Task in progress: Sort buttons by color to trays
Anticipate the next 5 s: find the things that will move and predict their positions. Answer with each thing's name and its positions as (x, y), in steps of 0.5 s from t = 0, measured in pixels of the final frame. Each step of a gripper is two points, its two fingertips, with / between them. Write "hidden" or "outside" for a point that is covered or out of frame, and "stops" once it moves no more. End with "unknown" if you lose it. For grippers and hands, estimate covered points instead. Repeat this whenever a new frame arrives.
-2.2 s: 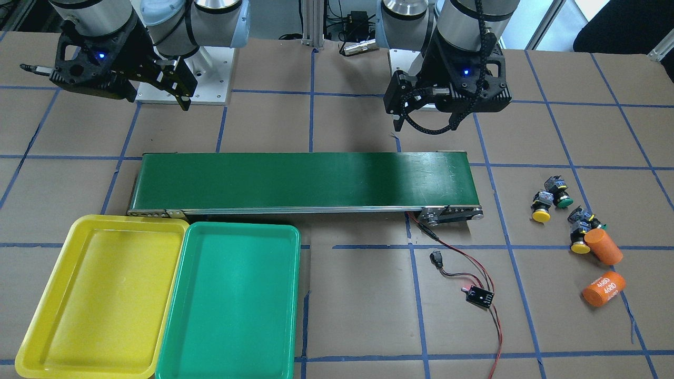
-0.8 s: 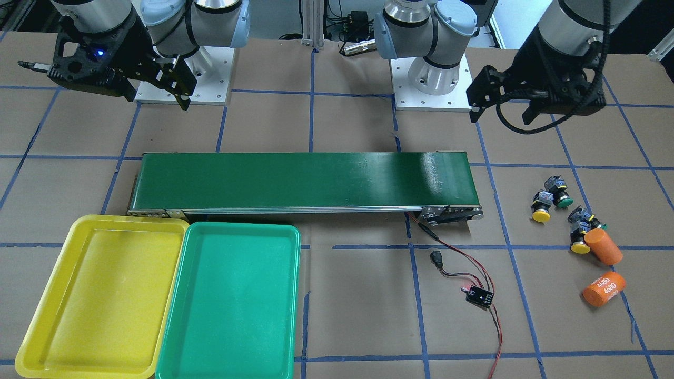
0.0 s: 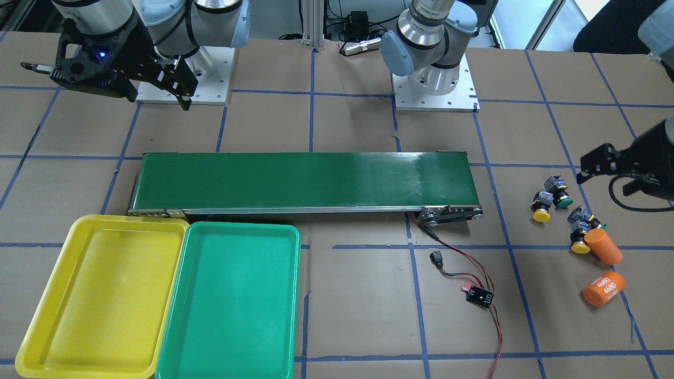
orange cylinder with white 4680 print: (603, 288) (603, 288) (603, 288) (603, 288) (603, 288) (602, 288) (587, 273) (549, 237) (509, 209) (469, 181) (443, 166)
robot's left gripper: (621, 191)/(579, 180) (653, 243)/(612, 223) (639, 253)/(603, 230) (632, 294)/(595, 267) (623, 310)/(588, 281) (610, 307)/(583, 282) (595, 290)/(579, 272) (540, 235)/(532, 213) (481, 181)/(476, 160) (448, 182)/(445, 163) (436, 169)/(433, 151)

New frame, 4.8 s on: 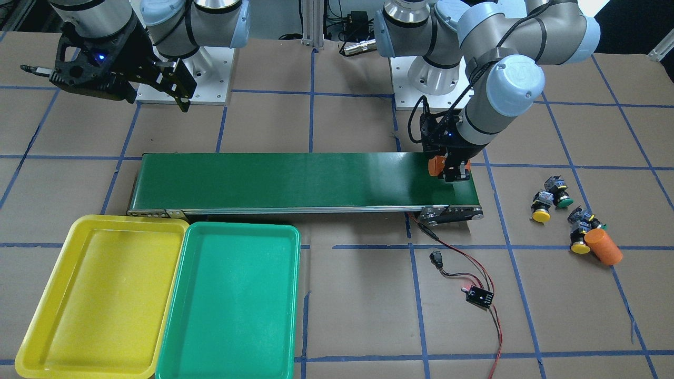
orange cylinder with white 4680 print: (447, 165) (438, 167) (432, 169) (425, 169) (418, 169) (410, 169) (402, 169) (394, 170) (386, 170) (378, 171) (370, 171)
yellow push button: (542, 206) (542, 206) (542, 206) (542, 206) (542, 206) (542, 206) (542, 206) (518, 194) (488, 180) (459, 165) (446, 173)
robot's left gripper: (440, 175)/(437, 157) (436, 169)/(433, 151) (462, 184)/(451, 151) (526, 188)/(501, 159) (558, 198)/(527, 176) (558, 208)/(527, 188) (553, 210)/(527, 194) (550, 202)/(537, 193) (527, 189)/(515, 178) (469, 169)/(463, 155) (453, 167)/(450, 152)

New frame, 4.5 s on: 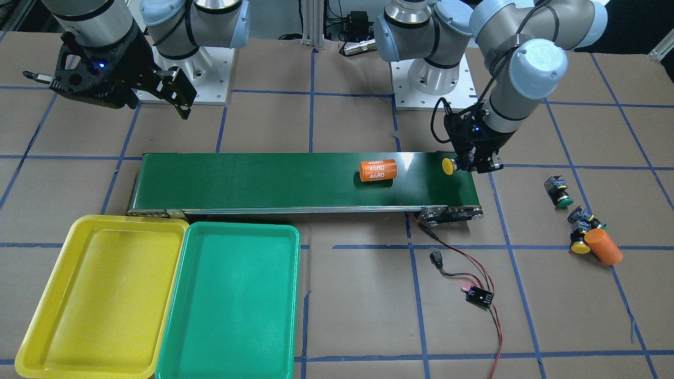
orange cylinder with white 4680 print: (378, 171) (370, 171) (362, 171) (355, 171) (346, 171) (338, 171) (330, 172) (322, 172) (314, 172) (307, 172) (300, 172)
yellow push button: (459, 165) (446, 173) (434, 180) (426, 181) (418, 181) (410, 181) (403, 181) (395, 181) (388, 181) (380, 181) (373, 181)
plain orange cylinder: (603, 246) (603, 246) (603, 246) (603, 246) (603, 246) (603, 246) (603, 246) (603, 246) (603, 246) (604, 246) (572, 228)
robot's left gripper: (470, 169)/(464, 155) (453, 167)/(450, 152) (474, 178)/(463, 146) (521, 199)/(506, 165) (567, 227)/(554, 191) (612, 255)/(603, 217) (622, 269)/(617, 233) (613, 271)/(610, 236) (599, 269)/(598, 235) (599, 263)/(598, 241) (586, 249)/(585, 230)
robot's right gripper: (186, 115)/(138, 105) (185, 115)/(137, 105) (185, 115)/(138, 106) (186, 115)/(139, 106) (186, 121)/(138, 112) (189, 127)/(143, 118) (189, 129)/(142, 120) (190, 133)/(144, 124) (187, 145)/(140, 136) (185, 150)/(139, 140) (172, 161)/(127, 149)

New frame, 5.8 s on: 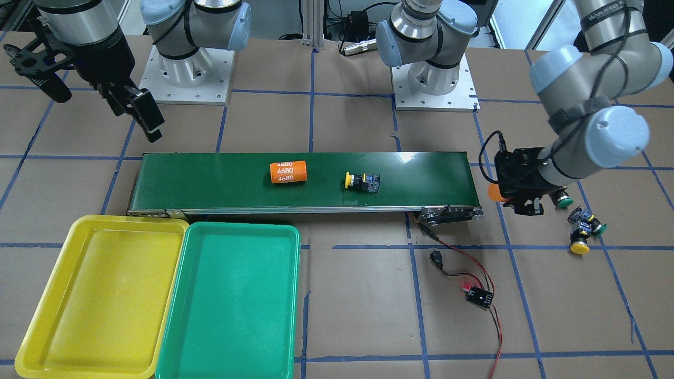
orange cylinder with white 4680 print: (289, 172) (281, 172) (273, 172) (265, 172) (257, 172) (250, 172) (242, 172) (235, 172) (227, 172) (219, 172) (210, 172)
yellow push button: (362, 181) (355, 182) (347, 182) (339, 182) (331, 182) (324, 182) (317, 182) (310, 182) (302, 182) (294, 182) (285, 182)
plain orange cylinder: (506, 192) (466, 176) (428, 161) (422, 171) (415, 176) (407, 175) (399, 174) (392, 174) (385, 174) (377, 174) (369, 174)
green push button: (558, 192) (558, 192) (558, 192) (558, 192) (559, 192) (560, 193) (561, 194) (559, 190) (551, 185) (510, 176) (468, 166)
robot's left gripper: (502, 203)/(498, 183) (443, 180)/(438, 161) (433, 170)/(428, 152) (459, 185)/(445, 153) (531, 189)/(505, 162) (569, 191)/(537, 172) (575, 192)/(543, 181) (565, 191)/(546, 185) (555, 187)/(543, 182) (525, 175)/(515, 166) (471, 174)/(467, 162)
robot's right gripper: (155, 138)/(124, 114) (158, 117)/(133, 93) (163, 115)/(138, 90) (173, 110)/(149, 84) (172, 96)/(150, 71) (175, 90)/(157, 64) (193, 94)/(181, 68) (198, 107)/(188, 79) (227, 128)/(214, 99) (246, 158)/(235, 128) (249, 172)/(237, 142)

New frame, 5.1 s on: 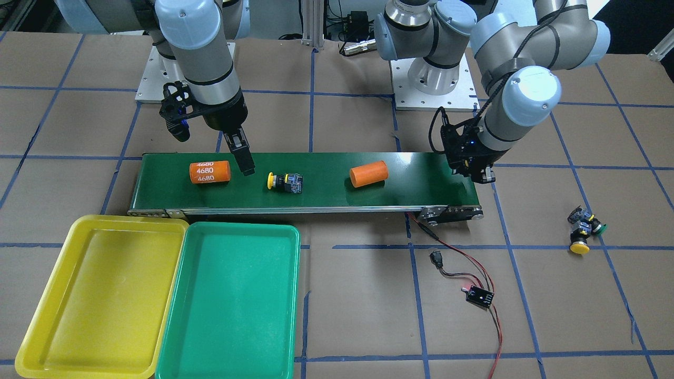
orange cylinder with white 4680 print: (210, 172) (202, 172) (193, 172) (185, 172) (176, 172) (168, 172) (159, 171) (151, 171) hidden hidden hidden
yellow push button: (284, 182) (277, 183) (269, 183) (261, 183) (253, 182) (244, 182) (232, 181) (220, 179) (182, 212) (154, 243) (141, 260)
plain orange cylinder: (369, 174) (361, 174) (354, 174) (346, 174) (338, 174) (330, 175) (323, 176) (315, 177) (307, 177) (299, 177) (291, 178)
green push button: (463, 165) (449, 172) (435, 178) (427, 178) (420, 178) (412, 178) (405, 178) (397, 178) (389, 179) (381, 179) (374, 179)
yellow push button: (580, 238) (580, 238) (580, 238) (580, 238) (580, 238) (574, 234) (544, 217) (514, 200) (470, 181) (444, 174) (435, 177)
robot's left gripper: (467, 175)/(464, 162) (457, 184)/(453, 164) (516, 199)/(498, 166) (580, 230)/(547, 202) (599, 245)/(565, 222) (593, 246)/(565, 228) (577, 234)/(566, 226) (531, 209)/(522, 198) (465, 180)/(460, 168) (455, 184)/(450, 166) (500, 200)/(485, 167)
robot's right gripper: (249, 172)/(237, 142) (249, 173)/(238, 143) (252, 175)/(241, 145) (253, 177)/(242, 146) (254, 182)/(242, 151) (255, 195)/(244, 165) (251, 190)/(242, 170) (243, 178)/(237, 168) (206, 206)/(199, 195) (157, 258)/(148, 247) (136, 266)/(128, 255)

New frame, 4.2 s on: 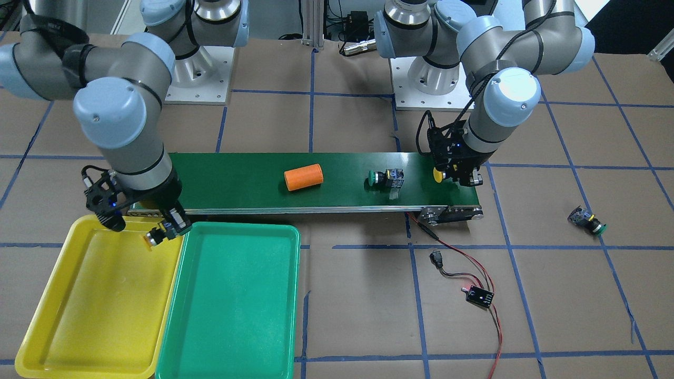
yellow push button: (161, 233) (148, 250) (135, 267) (128, 276) stops
plain orange cylinder: (303, 177) (296, 177) (288, 178) (281, 178) (273, 178) (266, 178) (258, 178) (251, 178) (243, 178) (235, 178) (227, 179)
green push button: (385, 179) (378, 179) (370, 179) (363, 179) (356, 179) (349, 179) (342, 179) (335, 179) (327, 179) (319, 179) (312, 179)
yellow push button: (449, 173) (440, 175) (431, 178) (423, 179) (417, 179) (410, 179) (403, 179) (396, 179) (388, 179) (380, 179) (373, 179)
green push button: (587, 220) (587, 220) (587, 220) (587, 220) (587, 220) (587, 220) (578, 218) (566, 215) (530, 201) (462, 174) (444, 177)
robot's left gripper: (456, 178)/(452, 166) (465, 191)/(456, 163) (521, 207)/(508, 174) (549, 223)/(547, 191) (570, 227)/(572, 197) (582, 233)/(586, 206) (582, 228)/(584, 215) (578, 225)/(576, 214) (533, 206)/(530, 194) (464, 180)/(460, 168) (446, 184)/(438, 164)
robot's right gripper: (185, 230)/(177, 219) (140, 266)/(131, 255) (138, 267)/(125, 249) (141, 235)/(119, 203) (135, 177)/(114, 143) (138, 157)/(116, 124) (150, 154)/(128, 122) (178, 158)/(154, 128) (213, 166)/(190, 137) (236, 165)/(216, 136) (265, 174)/(246, 145)

